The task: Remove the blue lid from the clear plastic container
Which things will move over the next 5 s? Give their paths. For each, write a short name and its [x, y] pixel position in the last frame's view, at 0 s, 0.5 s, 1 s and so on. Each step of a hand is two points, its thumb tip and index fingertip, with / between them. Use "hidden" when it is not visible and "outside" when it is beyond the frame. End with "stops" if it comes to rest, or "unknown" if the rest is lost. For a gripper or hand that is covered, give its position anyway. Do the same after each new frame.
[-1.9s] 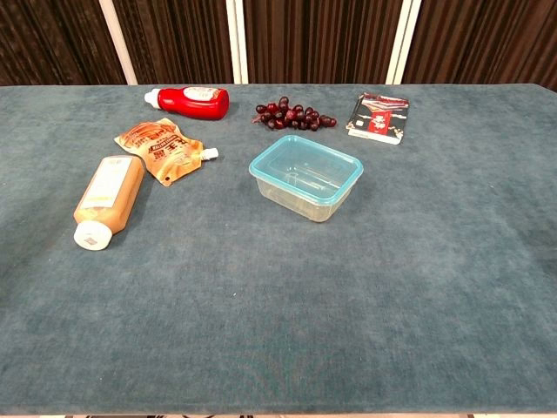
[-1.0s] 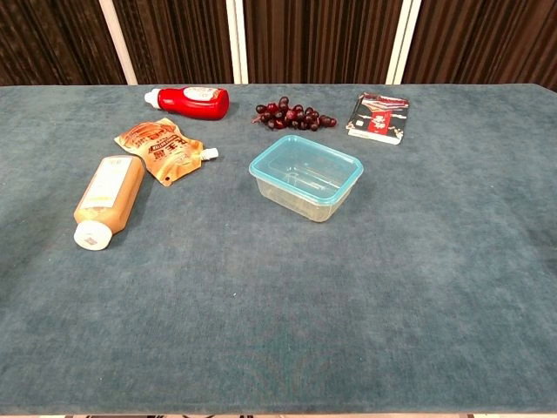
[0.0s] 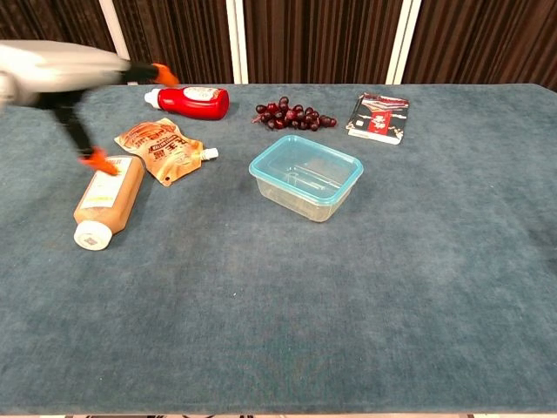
blue plastic lid: [306, 168] [307, 168] [307, 166] [310, 166] [315, 165] [301, 179] [301, 199] [312, 203] [316, 206] [319, 208] [319, 210]
clear plastic container: [305, 180] [306, 180] [306, 179] [309, 179] [314, 178] [301, 192] [301, 212] [311, 216] [315, 219] [318, 222] [318, 224]
left robot hand: [116, 172]/[176, 84] [222, 185]/[272, 114] [265, 199]/[311, 137] [281, 199]/[325, 138] [291, 201]/[333, 139] [271, 216]/[328, 152] [269, 238]/[329, 170] [280, 241]/[338, 173] [285, 244]/[342, 175] [288, 248]/[344, 178] [287, 250]/[344, 181]
right robot hand: outside outside outside outside outside outside outside [427, 303]/[392, 178] [352, 257]/[339, 155] [341, 266]/[324, 171] [338, 258]/[326, 170]

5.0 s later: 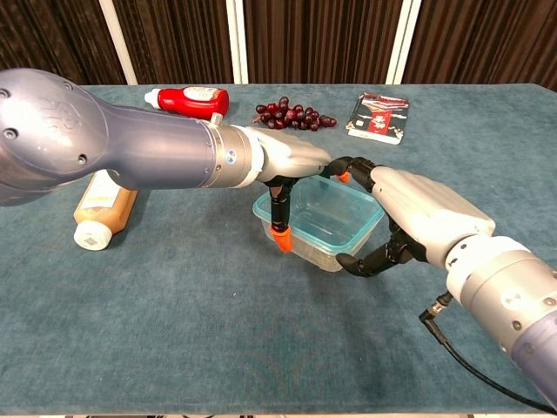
blue plastic lid: [319, 210] [320, 211] [320, 212] [321, 210] [323, 206] [327, 208] [329, 209] [334, 207] stops
clear plastic container: [318, 224] [319, 225] [319, 226] [320, 224] [322, 222] [326, 224] [328, 225] [332, 228] stops
left robot hand: [287, 250]/[344, 181] [289, 251]/[346, 181] [289, 251]/[346, 181] [291, 250]/[346, 180] [290, 248]/[346, 182] [294, 250]/[351, 186] [296, 251]/[351, 187] [300, 255]/[356, 190] [302, 257]/[358, 191] [303, 258]/[360, 192] [297, 256]/[360, 188]
right robot hand: [338, 258]/[326, 170] [342, 259]/[327, 172] [339, 259]/[327, 172] [343, 252]/[354, 163] [346, 239]/[357, 146] [351, 240]/[358, 143] [351, 245]/[352, 144] [352, 235]/[356, 132] [353, 234]/[355, 132] [358, 236]/[354, 179] [364, 237]/[359, 194]

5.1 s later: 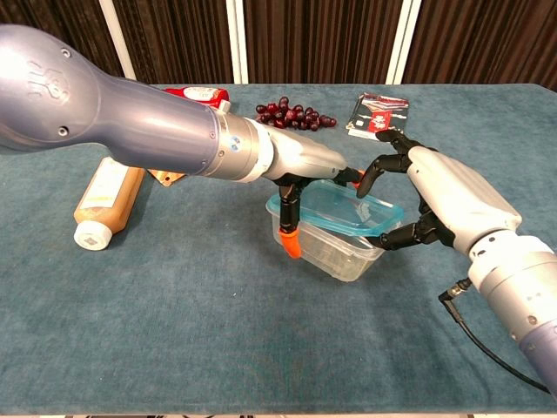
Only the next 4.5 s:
blue plastic lid: [336, 207] [328, 209] [328, 206] [334, 195] [337, 189] [333, 179] [352, 174] [370, 159] [459, 147] [515, 205]
clear plastic container: [330, 231] [325, 232] [324, 229] [326, 216] [326, 214] [313, 212] [300, 210] stops
left robot hand: [296, 256]/[359, 187] [287, 256]/[352, 191] [284, 253]/[352, 189] [285, 236]/[356, 170] [281, 230]/[353, 163] [262, 217]/[336, 152] [259, 196]/[331, 130] [257, 168]/[325, 95] [211, 138]/[276, 53] [91, 146]/[160, 48]
right robot hand: [366, 237]/[360, 195] [366, 240]/[371, 221] [367, 236]/[374, 219] [375, 231]/[379, 213] [384, 225]/[385, 205] [380, 216]/[387, 201] [379, 210]/[391, 197] [397, 191]/[407, 179] [481, 174]/[493, 163] outside

